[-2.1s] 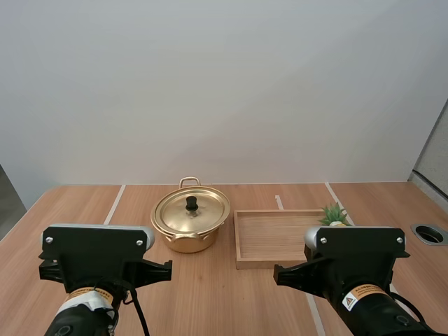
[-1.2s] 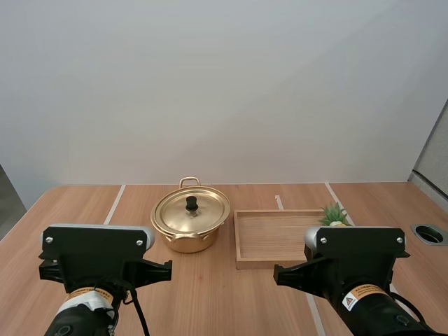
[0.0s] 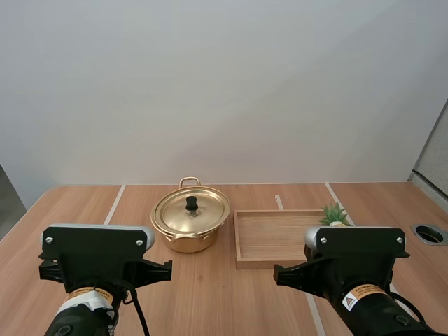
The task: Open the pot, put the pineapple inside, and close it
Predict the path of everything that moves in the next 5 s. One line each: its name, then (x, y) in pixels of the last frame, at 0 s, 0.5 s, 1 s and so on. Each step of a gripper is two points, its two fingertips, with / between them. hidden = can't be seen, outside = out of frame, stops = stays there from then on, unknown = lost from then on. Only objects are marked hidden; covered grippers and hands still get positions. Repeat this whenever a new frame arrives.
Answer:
left gripper: (123, 234)/(129, 234) (123, 234)/(129, 234) (123, 234)/(129, 234) (123, 234)/(129, 234) (123, 232)/(128, 232) (110, 191)/(116, 191) (99, 131)/(106, 131) (93, 73)/(100, 73) (87, 16)/(94, 16) (108, 32)/(115, 32) (136, 66)/(142, 67)
right gripper: (311, 237)/(317, 237) (311, 237)/(317, 237) (311, 237)/(317, 237) (311, 236)/(316, 236) (312, 233)/(317, 233) (320, 189)/(326, 189) (333, 130)/(340, 129) (348, 77)/(355, 76) (362, 23)/(369, 23) (365, 38)/(372, 38) (365, 69)/(371, 69)

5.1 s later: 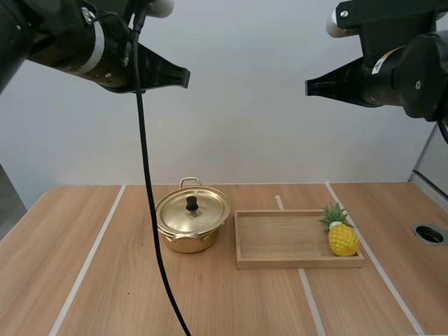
left gripper: (142, 73)/(148, 74) (159, 111)/(166, 112) (167, 129)/(175, 132) (169, 140)/(181, 143) (170, 150)/(188, 154) (174, 174)/(194, 179) (176, 193)/(196, 200) (178, 200)/(198, 207) (180, 204)/(200, 211) (181, 204)/(202, 210) (183, 202)/(203, 207)
right gripper: (365, 76)/(371, 76) (365, 78)/(371, 78) (365, 79)/(371, 79) (365, 85)/(371, 85) (365, 91)/(370, 91) (365, 94)/(370, 94) (364, 95)/(371, 95) (361, 98)/(373, 97) (357, 100)/(377, 99) stops

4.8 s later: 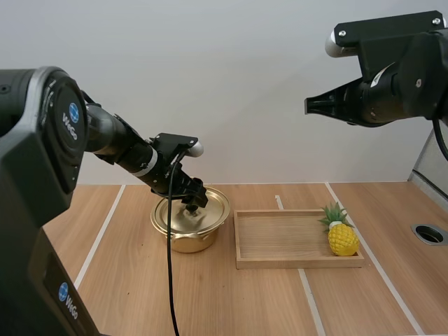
gold pot lid with black knob: (191, 211) (191, 211) (192, 210) (197, 190) (190, 113) (141, 25) (128, 15) (115, 5) stops
left gripper: (183, 202)/(203, 207) (183, 202)/(202, 207) (186, 202)/(198, 205) (191, 183)/(200, 186) (185, 108)/(194, 111) (143, 24)/(153, 26) (132, 13)/(142, 14) (121, 2)/(132, 2) stops
right gripper: (355, 102)/(379, 99) (355, 102)/(379, 99) (355, 102)/(379, 99) (355, 102)/(379, 99) (355, 102)/(379, 99) (355, 102)/(379, 99) (353, 109)/(376, 105) (350, 115)/(374, 110) (346, 147)/(369, 139) (344, 185)/(366, 175) (342, 207)/(365, 195)

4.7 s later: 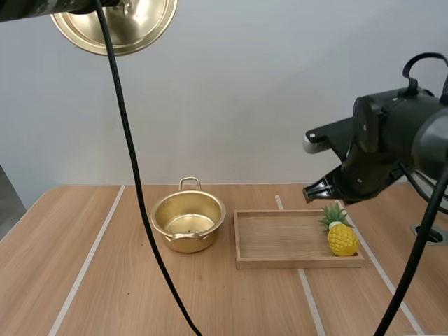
yellow toy pineapple: (340, 233) (340, 233) (340, 233) (340, 233) (340, 233) (340, 233) (339, 232) (338, 229) (337, 225) (338, 209) (350, 151)
right gripper: (344, 201)/(365, 190) (342, 211)/(365, 199) (339, 220)/(364, 208) (337, 230)/(363, 217) (328, 237)/(360, 223) (326, 241)/(359, 229) (327, 242)/(358, 231) (328, 242)/(356, 232) (328, 241)/(356, 231) (329, 226)/(357, 216) (336, 167)/(368, 160)

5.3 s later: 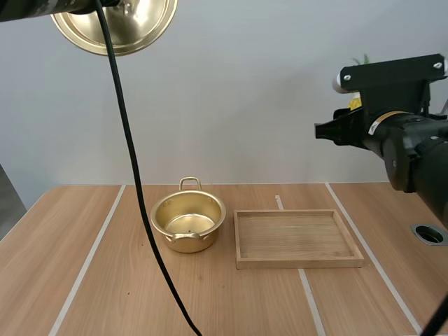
yellow toy pineapple: (365, 97) (331, 102) (296, 107) (252, 121) (199, 152) (186, 172) (184, 189) (186, 199) (193, 196) (192, 198) (189, 200)
right gripper: (346, 112)/(382, 108) (313, 117)/(347, 113) (280, 122)/(312, 117) (238, 137)/(268, 130) (189, 170)/(215, 159) (177, 190)/(201, 178) (174, 206)/(199, 193) (177, 214)/(200, 202) (185, 212)/(207, 200) (183, 213)/(206, 201) (180, 214)/(203, 203)

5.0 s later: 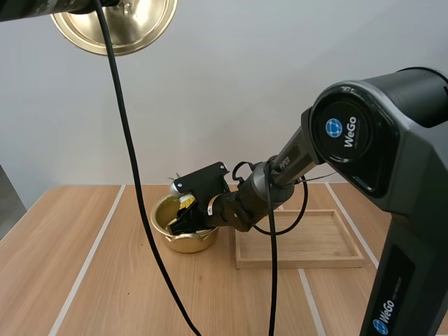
gold pot lid with black knob: (113, 3) (113, 3) (113, 3) (113, 3) (113, 3) (113, 3) (113, 3) (113, 3) (136, 52) (160, 109) (170, 144)
yellow toy pineapple: (189, 200) (191, 206) (193, 212) stops
left gripper: (118, 0)/(130, 0) (118, 0)/(130, 0) (118, 0)/(130, 0) (118, 0)/(130, 0) (118, 0)/(130, 0) (118, 0)/(130, 0) (118, 0)/(130, 0) (118, 0)/(130, 0) (134, 45)/(145, 46) (153, 99)/(164, 100) (162, 134)/(174, 135)
right gripper: (180, 214)/(203, 203) (176, 209)/(203, 197) (173, 204)/(203, 192) (194, 177)/(227, 166) (222, 144)/(258, 135) (249, 111)/(288, 104) (285, 97)/(331, 90) (322, 83)/(373, 75) (343, 80)/(395, 73) (349, 80)/(402, 74) (349, 80)/(401, 74)

